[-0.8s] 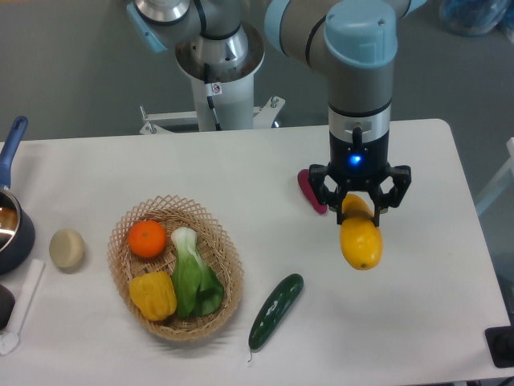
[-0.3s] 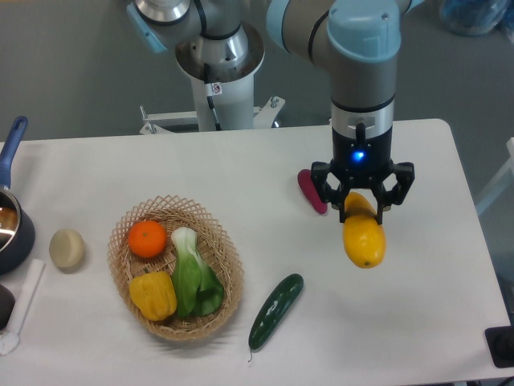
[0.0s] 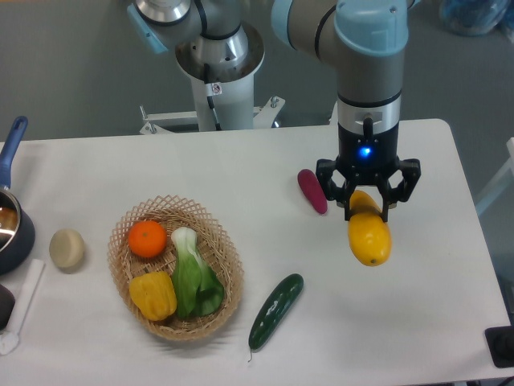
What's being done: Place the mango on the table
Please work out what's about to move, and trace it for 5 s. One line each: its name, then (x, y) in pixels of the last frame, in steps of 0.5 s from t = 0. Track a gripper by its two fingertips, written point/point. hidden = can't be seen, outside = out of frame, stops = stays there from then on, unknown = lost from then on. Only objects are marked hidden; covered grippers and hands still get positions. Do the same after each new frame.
yellow mango: (369, 230) (369, 231) (374, 237) (395, 262) (410, 285) (417, 301) (418, 311) (401, 309) (396, 307) (406, 308) (405, 308)
gripper: (380, 218)/(351, 217) (367, 222)/(339, 219) (389, 223)/(364, 217) (408, 256)/(383, 253) (424, 277)/(399, 274) (428, 289)/(403, 285) (432, 301)/(405, 297) (446, 302)/(399, 295) (469, 285)/(416, 281) outside/(458, 181) outside/(476, 115)

